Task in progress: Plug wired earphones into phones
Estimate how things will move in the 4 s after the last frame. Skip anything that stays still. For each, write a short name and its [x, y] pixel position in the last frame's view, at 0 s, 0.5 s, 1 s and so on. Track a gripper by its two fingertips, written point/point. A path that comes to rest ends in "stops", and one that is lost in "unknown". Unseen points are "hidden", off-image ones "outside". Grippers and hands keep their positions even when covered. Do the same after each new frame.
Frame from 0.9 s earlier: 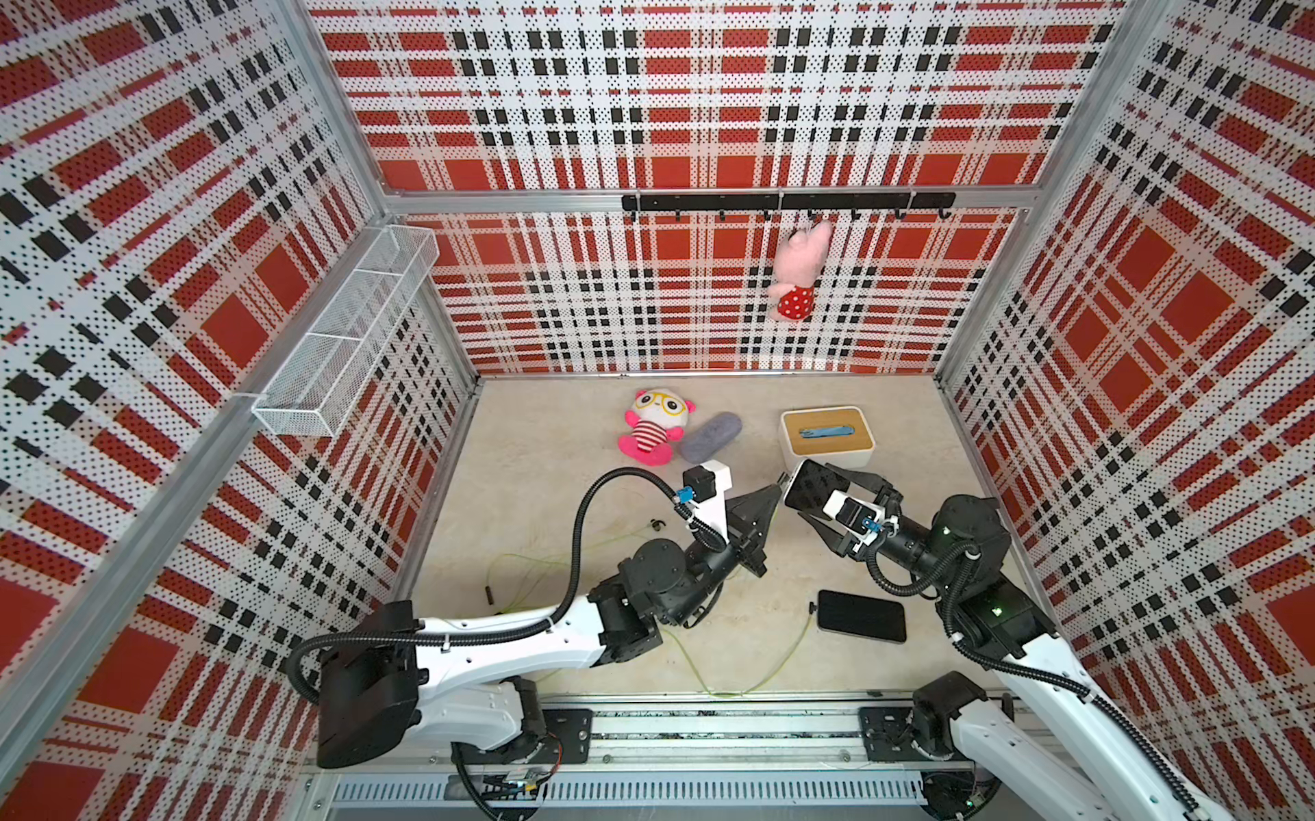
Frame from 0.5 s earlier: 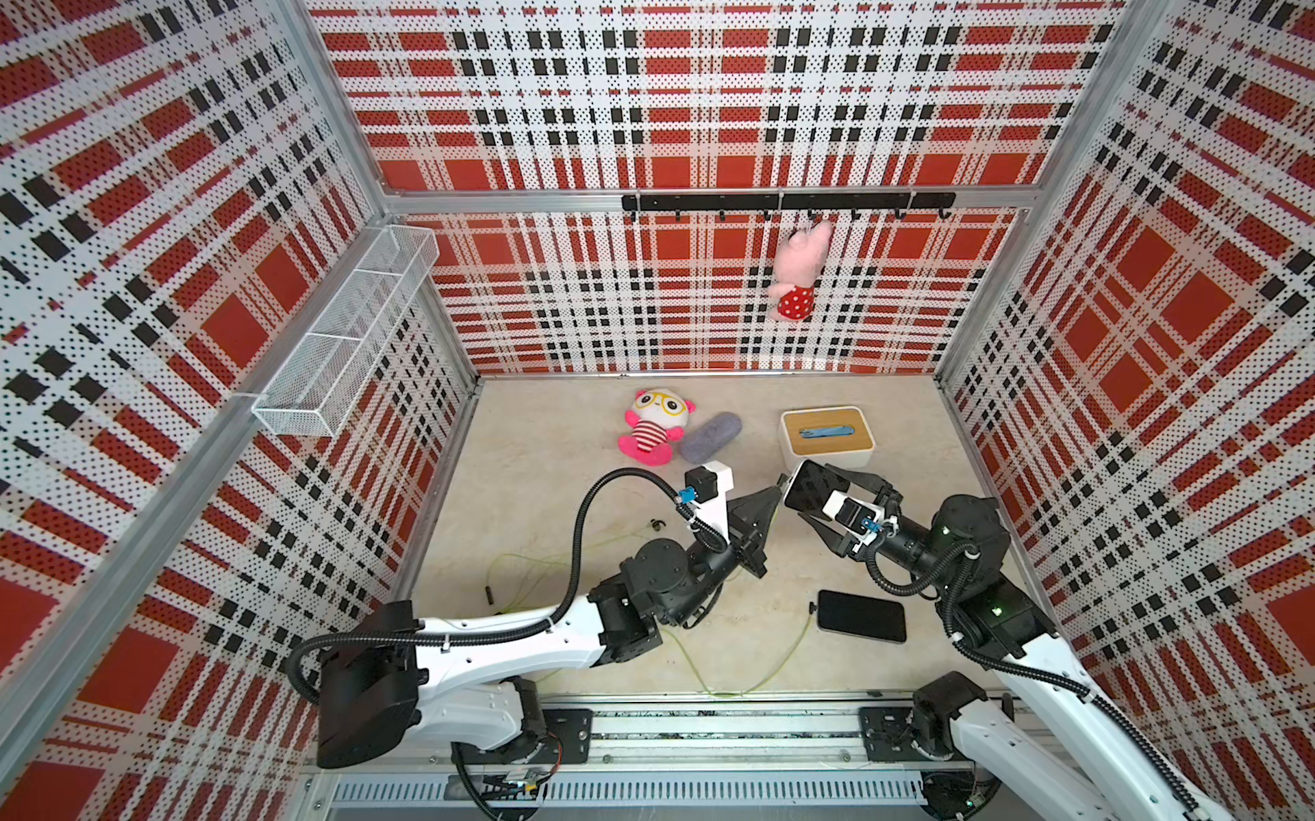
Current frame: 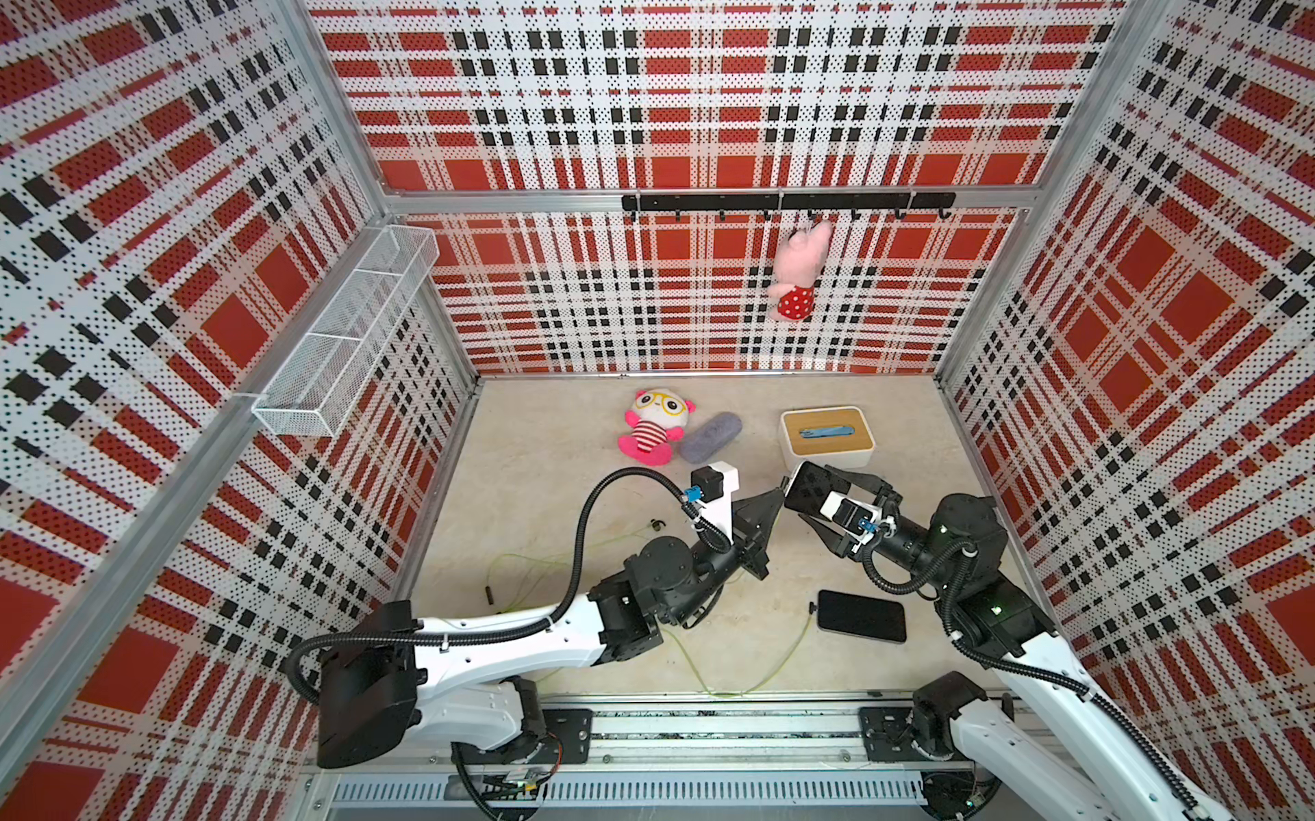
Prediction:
black smartphone: [826, 497] [826, 495] [828, 497] [818, 519] [853, 538] stops
robot's left gripper: [782, 495]/[783, 495] [777, 491]/[778, 491] [783, 497]/[784, 498] [743, 475]/[780, 492] [638, 462]/[685, 466] [567, 459]/[615, 446] [480, 509]/[530, 483] [485, 514]/[536, 494] [504, 486]/[554, 475]
robot's right gripper: [802, 511]/[825, 470] [809, 510]/[830, 469] [813, 512]/[832, 470] [808, 538]/[815, 495] [844, 551]/[850, 516] [840, 550]/[847, 506] [857, 501]/[908, 483] [864, 496]/[915, 497] [862, 471]/[914, 473]

